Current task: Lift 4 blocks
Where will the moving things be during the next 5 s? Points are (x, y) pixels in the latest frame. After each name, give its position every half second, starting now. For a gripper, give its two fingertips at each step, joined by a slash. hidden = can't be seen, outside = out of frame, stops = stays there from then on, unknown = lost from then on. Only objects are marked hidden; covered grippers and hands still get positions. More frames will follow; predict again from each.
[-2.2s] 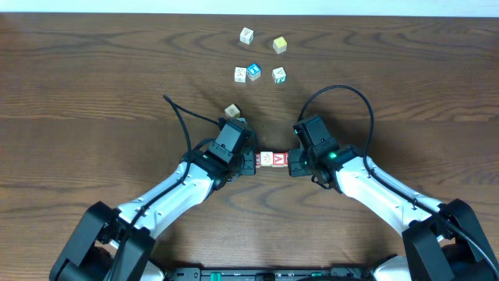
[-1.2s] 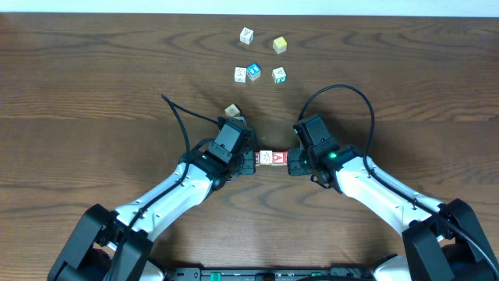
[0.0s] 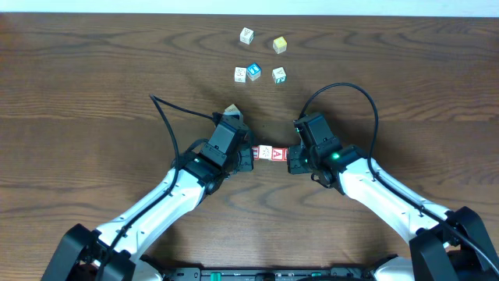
red letter A block: (278, 154) (277, 152) (276, 150) (276, 149) (276, 148) (276, 148) (276, 147) (277, 146) stops
red letter block: (290, 155) (289, 152) (288, 149) (288, 148) (288, 148) (288, 148) (289, 145) (289, 145) stops
robot's right gripper: (293, 155)/(293, 155) (293, 152)/(293, 152) (292, 148)/(292, 148) (293, 146)/(293, 146) (293, 146)/(293, 146) (293, 146)/(293, 146) (293, 144)/(293, 144) (293, 144)/(293, 144) (294, 141)/(294, 141) stops

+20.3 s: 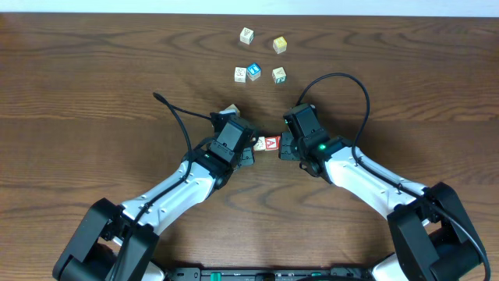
robot's right gripper: (286, 142)/(286, 142) (286, 142)/(286, 142) (289, 141)/(289, 141) (290, 144)/(290, 144) (290, 145)/(290, 145) (290, 151)/(290, 151) stops

